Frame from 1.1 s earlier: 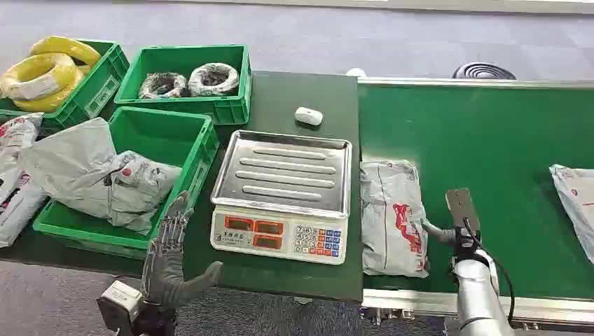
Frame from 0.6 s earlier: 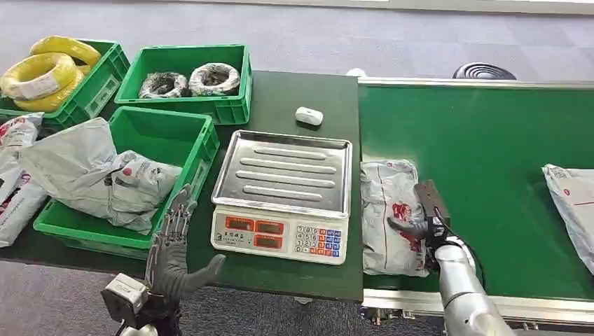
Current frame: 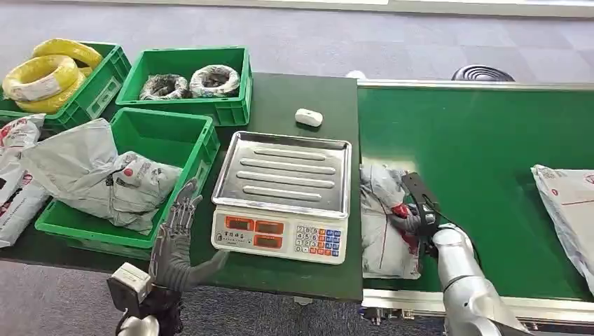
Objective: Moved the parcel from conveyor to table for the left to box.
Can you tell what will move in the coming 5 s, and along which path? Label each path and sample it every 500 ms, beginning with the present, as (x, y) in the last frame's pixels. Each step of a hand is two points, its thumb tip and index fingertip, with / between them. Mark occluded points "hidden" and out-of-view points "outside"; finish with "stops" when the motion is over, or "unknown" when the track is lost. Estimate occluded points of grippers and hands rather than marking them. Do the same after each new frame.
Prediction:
small grey parcel with red print: (391, 221) (402, 208) (472, 95) (330, 132) (319, 150) (307, 169) (300, 180) (302, 182) (298, 174) (289, 157) (211, 99)
large flat grey parcel with red logo: (571, 215) (568, 220) (565, 224) (562, 226) (559, 228) (557, 229) (553, 229) (550, 229) (547, 229) (544, 228) (540, 228)
left robot hand: (226, 252)/(195, 180) (222, 255)/(188, 184) (205, 245)/(160, 173) (206, 209)/(162, 140) (220, 199)/(184, 132) (233, 189)/(206, 124) (253, 178)/(237, 117) (272, 179)/(275, 142) (270, 171)/(277, 146) (260, 149)/(259, 123) (172, 97)/(169, 69)
right robot hand: (390, 217)/(402, 190) (408, 202)/(423, 180) (476, 108)/(497, 94) (336, 121)/(348, 99) (328, 125)/(344, 91) (320, 129)/(341, 83) (357, 130)/(399, 78) (430, 137)/(508, 87) (449, 145)/(539, 95) (447, 149)/(536, 98) (444, 163)/(524, 118)

